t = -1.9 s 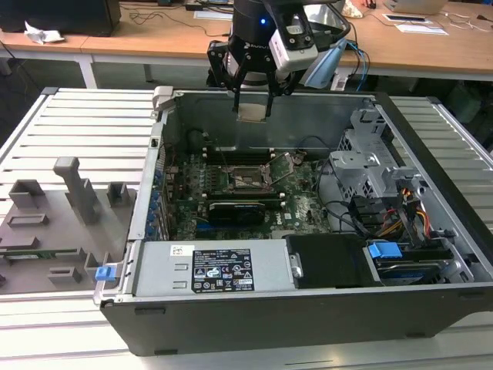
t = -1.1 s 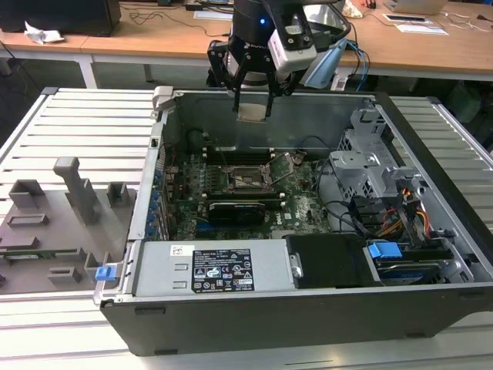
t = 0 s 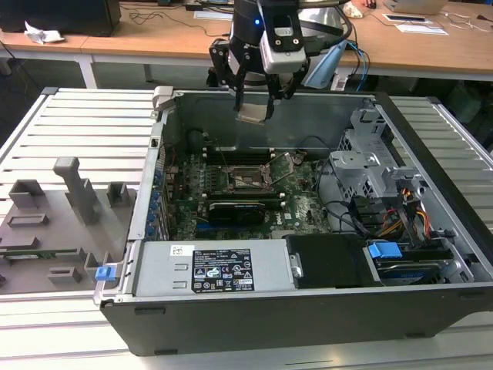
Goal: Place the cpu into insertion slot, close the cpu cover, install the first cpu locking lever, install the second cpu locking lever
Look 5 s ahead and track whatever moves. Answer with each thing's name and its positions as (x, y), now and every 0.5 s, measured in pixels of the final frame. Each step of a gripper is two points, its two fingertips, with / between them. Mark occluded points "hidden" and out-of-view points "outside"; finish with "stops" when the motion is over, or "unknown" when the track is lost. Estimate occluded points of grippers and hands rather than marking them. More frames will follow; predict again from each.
gripper: (267, 117)/(241, 111) (268, 118)/(243, 110) (268, 119)/(244, 110) (268, 119)/(245, 110) (268, 120)/(246, 110) (268, 120)/(246, 110) (269, 121)/(247, 110) (269, 122)/(248, 110) (269, 123)/(250, 111) stops

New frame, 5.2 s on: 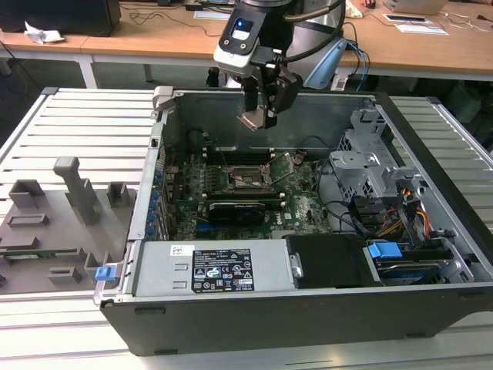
silver CPU chip: (254, 118) (254, 122) (254, 126) (254, 130) (254, 133) (255, 137) (255, 142) (254, 146) (254, 149) (253, 152) (253, 155)
gripper: (268, 127)/(252, 113) (267, 131)/(252, 117) (266, 135)/(252, 121) (265, 139)/(254, 124) (264, 143)/(255, 128) (264, 147)/(255, 131) (263, 151)/(256, 135) (261, 157)/(258, 140) (260, 162)/(259, 146) (259, 165)/(258, 149) (260, 167)/(257, 150)

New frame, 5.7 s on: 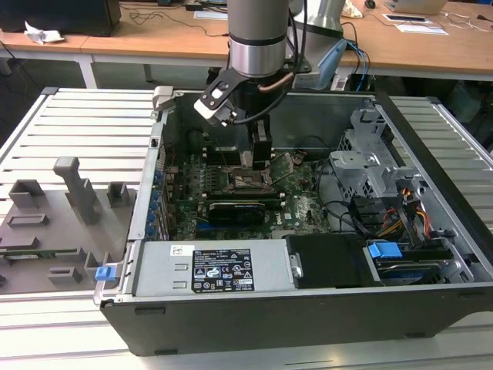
silver CPU chip: (253, 160) (252, 162) (251, 164) (251, 166) (251, 168) (251, 169) (250, 171) (249, 173) stops
gripper: (259, 169)/(256, 153) (258, 172)/(255, 156) (257, 174)/(255, 158) (257, 175)/(254, 160) (257, 177)/(254, 161) (256, 178)/(254, 163) (254, 180)/(252, 164) (251, 182)/(250, 167) stops

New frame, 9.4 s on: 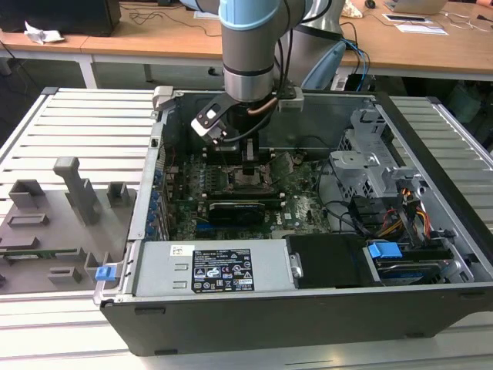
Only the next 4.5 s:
gripper: (249, 174)/(249, 174) (249, 174)/(249, 174) (249, 174)/(249, 173) (249, 173)/(249, 172) (250, 170)/(250, 170) (250, 166)/(250, 166) (251, 161)/(251, 161) (252, 152)/(252, 152) (253, 150)/(253, 150) (268, 151)/(268, 151)

